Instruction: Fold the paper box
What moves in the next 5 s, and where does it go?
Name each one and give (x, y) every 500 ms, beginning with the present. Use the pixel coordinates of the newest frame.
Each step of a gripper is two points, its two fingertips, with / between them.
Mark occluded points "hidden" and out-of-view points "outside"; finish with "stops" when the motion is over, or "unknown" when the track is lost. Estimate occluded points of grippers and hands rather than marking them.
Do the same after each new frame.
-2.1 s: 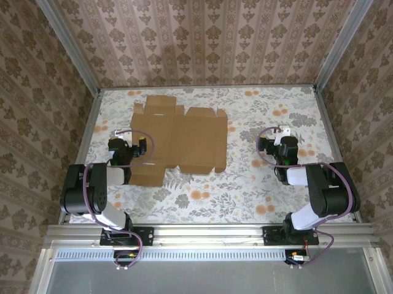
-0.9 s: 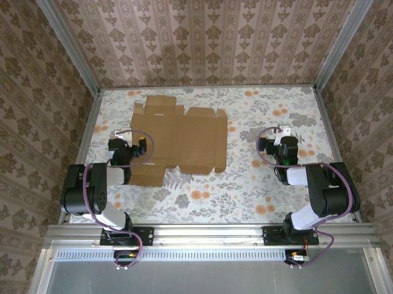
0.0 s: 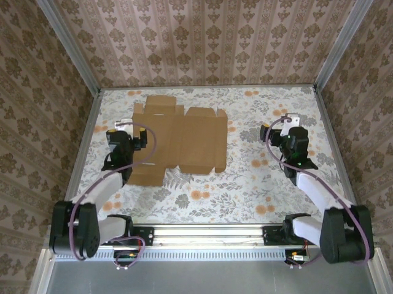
brown cardboard box: (174, 142) (174, 142) (174, 142) (174, 142) (178, 142) (182, 142) (187, 144) (194, 151) (191, 153) stops
robot's left gripper: (117, 130)/(140, 130) (126, 147)/(148, 141) (133, 170)/(151, 159) (137, 172)/(153, 161) (138, 169)/(154, 157) (140, 169)/(156, 156) (149, 167)/(165, 157) (155, 164)/(172, 156) (159, 162)/(176, 155) (171, 167)/(188, 159) (183, 174)/(201, 167)
robot's right gripper: (266, 125)/(288, 126) (248, 125)/(267, 129) (211, 130)/(229, 132) (201, 118)/(220, 122) (199, 117)/(217, 121) (205, 123)/(223, 127) (225, 136)/(244, 142) (226, 160)/(244, 167) (216, 169)/(236, 172) (230, 160)/(250, 164) (231, 162)/(251, 166)

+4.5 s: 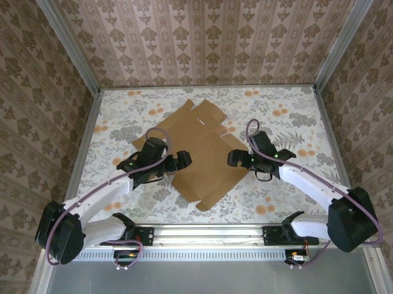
brown cardboard box: (191, 153) (191, 153) (191, 153) (193, 154) (196, 155) (197, 156) (197, 157) (201, 159) (212, 165) (220, 170) (220, 170)
robot's left gripper: (171, 167)/(189, 160) (183, 174)/(201, 167) (182, 174)/(200, 167) (180, 176)/(199, 169) (182, 173)/(201, 167) (184, 165)/(203, 160) (176, 166)/(195, 161) (177, 169)/(195, 163) (180, 166)/(198, 161) (166, 152)/(184, 148) (151, 153)/(166, 147)
robot's right gripper: (230, 160)/(251, 164) (231, 162)/(251, 166) (229, 162)/(248, 165) (229, 164)/(248, 167) (229, 177)/(249, 180) (219, 188)/(238, 188) (213, 154)/(233, 156) (212, 154)/(231, 156) (225, 172)/(245, 173) (233, 178)/(253, 180) (229, 167)/(246, 168)

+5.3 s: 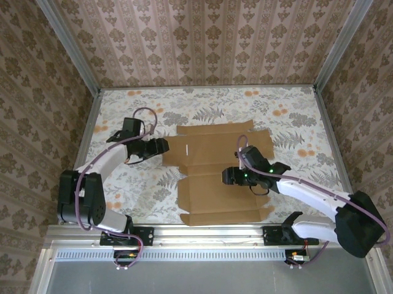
brown cardboard box: (220, 170) (220, 170) (218, 169) (217, 169) (217, 168) (217, 168) (217, 168) (217, 168) (216, 167) (212, 166) (211, 165)
robot's left gripper: (158, 152)/(168, 149) (173, 164)/(184, 161) (181, 165)/(192, 163) (186, 166)/(197, 165) (194, 169)/(206, 168) (193, 166)/(204, 165) (174, 140)/(185, 137) (168, 126)/(181, 122) (174, 124)/(185, 120) (183, 123)/(192, 120) (190, 123)/(199, 120)
robot's right gripper: (224, 177)/(236, 177) (227, 183)/(234, 183) (227, 184)/(233, 184) (226, 183)/(232, 183) (226, 183)/(232, 183) (225, 183)/(232, 184) (225, 183)/(231, 183) (224, 183)/(231, 183) (223, 183)/(230, 183) (219, 182)/(225, 182) (217, 182)/(224, 182)

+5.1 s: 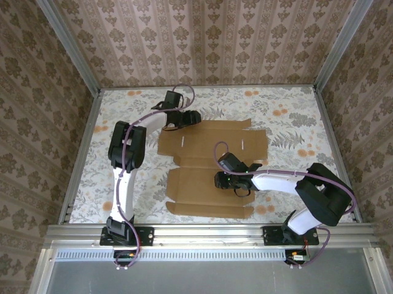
robot's left gripper: (190, 123)/(199, 120) (191, 124)/(201, 122) (173, 119)/(184, 117) (150, 136)/(160, 132) (157, 138)/(166, 134) (163, 135)/(169, 132) (168, 131)/(169, 130) (170, 128)/(170, 128) (168, 131)/(169, 131) (167, 134)/(168, 134) (160, 146)/(162, 147)
robot's right gripper: (217, 182)/(224, 182) (217, 182)/(224, 182) (217, 183)/(224, 182) (216, 183)/(222, 182) (215, 183)/(222, 182) (215, 183)/(221, 182) (215, 183)/(221, 182) (215, 184)/(221, 183) (210, 198)/(211, 197) (202, 201)/(202, 201) (199, 199)/(200, 199)

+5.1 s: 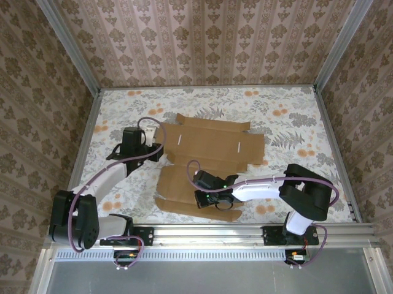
robot's left gripper: (159, 147)/(162, 147) (150, 129)/(159, 129) (155, 134)/(163, 133) (158, 134)/(165, 132) (163, 133)/(165, 132) (166, 131)/(166, 131) (166, 132)/(166, 132) (164, 139)/(164, 139) (163, 145)/(163, 145) (160, 152)/(160, 152) (166, 156)/(166, 156)

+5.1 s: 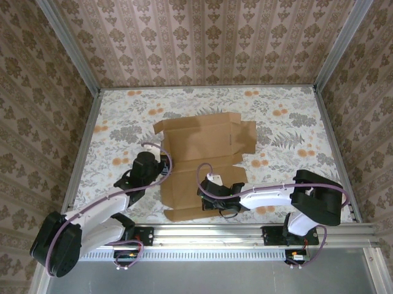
brown cardboard box: (204, 164) (213, 162) (217, 161) (217, 162) (217, 164) (217, 168) (217, 171) (217, 169) (217, 169) (216, 171) (217, 173)
robot's left gripper: (168, 155)/(168, 155) (181, 147)/(181, 147) (175, 149)/(175, 149) (175, 154)/(175, 154) (176, 159)/(176, 159) (171, 169)/(171, 169) (173, 170)/(173, 170) (176, 169)/(176, 169) (177, 168)/(177, 168) (175, 165)/(175, 165) (180, 164)/(180, 164)
robot's right gripper: (207, 200)/(208, 200) (216, 198)/(216, 198) (216, 198)/(216, 198) (216, 198)/(216, 198) (216, 198)/(216, 198) (217, 197)/(217, 197) (217, 197)/(217, 197) (216, 197)/(217, 197) (214, 197)/(215, 197) (207, 200)/(208, 200) (203, 176)/(208, 174)

